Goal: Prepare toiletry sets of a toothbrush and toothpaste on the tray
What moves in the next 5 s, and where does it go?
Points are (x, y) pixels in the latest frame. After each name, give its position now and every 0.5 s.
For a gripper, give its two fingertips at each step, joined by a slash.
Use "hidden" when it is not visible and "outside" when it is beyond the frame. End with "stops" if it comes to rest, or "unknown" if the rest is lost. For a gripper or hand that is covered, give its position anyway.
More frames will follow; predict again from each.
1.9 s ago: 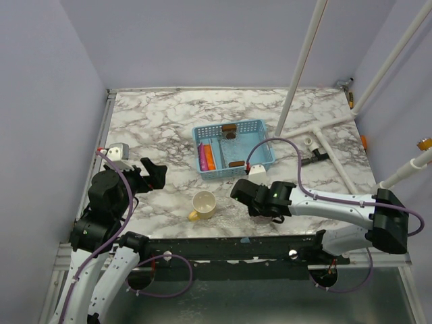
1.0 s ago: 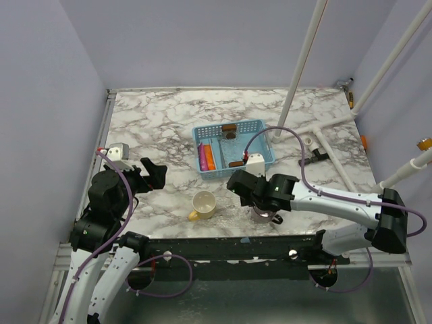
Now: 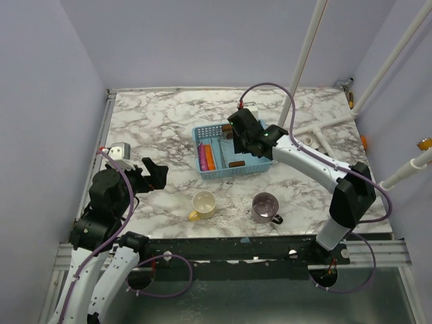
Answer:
clear holder with brown wooden ends: (233, 147) (233, 147) (233, 147) (233, 147) (232, 145) (235, 135) (233, 145) (232, 174) (233, 193) (232, 201) (232, 204)
robot's right gripper: (239, 146)/(250, 145) (235, 144)/(246, 143) (235, 145)/(246, 145) (236, 147)/(241, 147) (236, 145)/(241, 145) (238, 132)/(244, 132) (237, 138)/(243, 138) (236, 170)/(242, 170) (237, 193)/(243, 193) (236, 199)/(242, 199) (237, 203)/(243, 203)

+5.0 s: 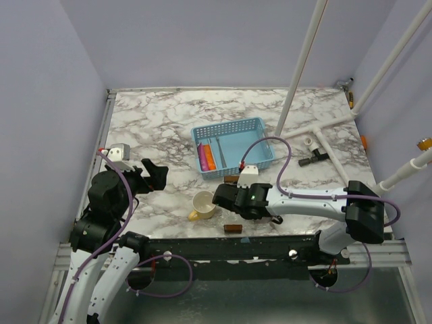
purple mug with black handle: (266, 208) (266, 208) (266, 208) (265, 205) (264, 201) stops

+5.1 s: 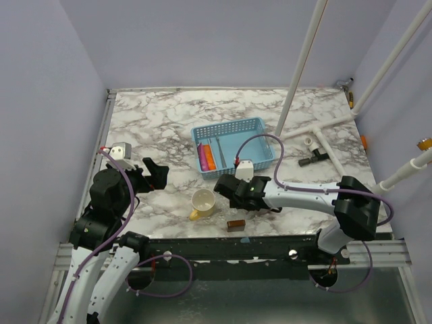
pink toothpaste tube: (203, 157) (203, 157) (203, 157) (203, 157) (203, 157) (203, 157) (203, 157) (206, 156) (210, 155) (211, 152) (207, 156)
robot's left gripper: (143, 168)/(167, 166) (143, 168)/(167, 166) (143, 168)/(167, 166) (143, 168)/(167, 166) (145, 168)/(169, 166) (148, 168)/(171, 167) (148, 168)/(171, 167) (148, 168)/(172, 167) (148, 168)/(172, 167) (159, 168)/(181, 170) (182, 174)/(196, 183)
robot's right gripper: (235, 201)/(244, 200) (235, 198)/(246, 197) (233, 189)/(245, 188) (220, 163)/(233, 161) (211, 149)/(221, 147) (201, 148)/(210, 147) (200, 149)/(208, 148) (200, 150)/(201, 150) (206, 139)/(206, 139) (211, 125)/(211, 125) (204, 141)/(205, 141)

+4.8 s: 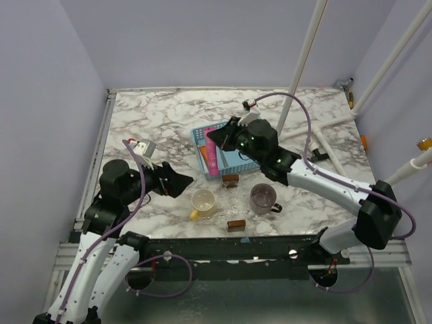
pink toothpaste tube: (211, 151) (201, 163) (192, 176) (185, 185) (184, 190) (184, 196) (185, 204) (186, 212) (187, 217) (187, 218) (193, 217)
robot's left gripper: (175, 171)/(192, 177) (192, 180)/(199, 193) (195, 193)/(195, 206) (194, 200)/(192, 209) (193, 204)/(193, 209) (193, 206)/(193, 211) (191, 217)/(191, 222) (192, 229)/(191, 235) (191, 233)/(190, 239) (192, 235)/(190, 241) (194, 223)/(192, 241)
robot's right gripper: (209, 134)/(209, 134) (190, 156)/(190, 156) (185, 165)/(185, 165) (183, 168)/(183, 167) (183, 170)/(183, 169) (183, 172)/(189, 167) (194, 175)/(203, 163) (195, 197)/(201, 181) (193, 211)/(196, 199) (192, 208)/(192, 208) (194, 208)/(194, 208)

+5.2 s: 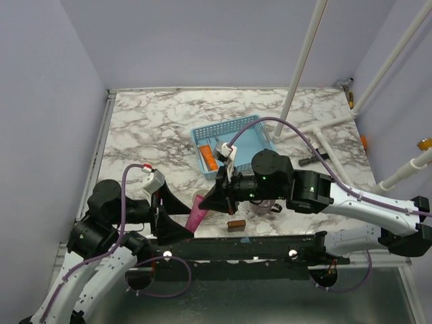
pink toothpaste tube: (196, 215) (221, 190) (229, 181) (229, 180) (230, 180) (232, 181) (234, 183) (233, 185) (230, 188) stops
robot's left gripper: (193, 212)/(194, 234) (181, 188)/(194, 205) (177, 185)/(193, 200) stops
robot's right gripper: (199, 205)/(199, 205) (227, 180)/(227, 180) (233, 169)/(233, 169) (233, 169)/(233, 169) (232, 169)/(232, 169) (233, 169)/(233, 169) (237, 171)/(237, 171) (236, 174)/(236, 174) (234, 176)/(234, 176) stops

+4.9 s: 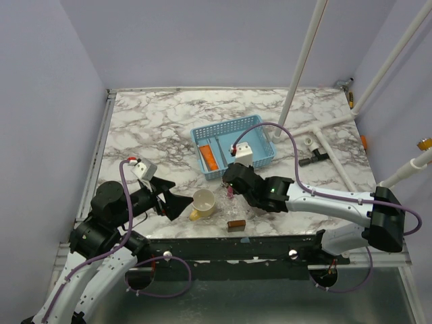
grey toothbrush: (221, 153) (221, 153) (221, 153) (221, 153) (221, 153) (221, 153) (222, 152) (222, 151) (226, 144) (225, 129) (211, 135)
robot's left gripper: (176, 184)/(193, 198) (176, 184)/(193, 198) (176, 183)/(193, 198) (176, 183)/(193, 196) (176, 182)/(194, 195) (176, 182)/(194, 195) (176, 182)/(193, 194) (176, 182)/(193, 194) (176, 182)/(193, 194) (178, 181)/(196, 193) (192, 176)/(204, 190)
robot's right gripper: (232, 177)/(235, 176) (227, 172)/(236, 169) (215, 148)/(224, 145) (214, 143)/(222, 141) (220, 149)/(228, 148) (219, 154)/(227, 152) (222, 156)/(226, 155) (224, 155)/(224, 155) (228, 142)/(228, 142) (228, 125)/(228, 125) (209, 139)/(209, 139)

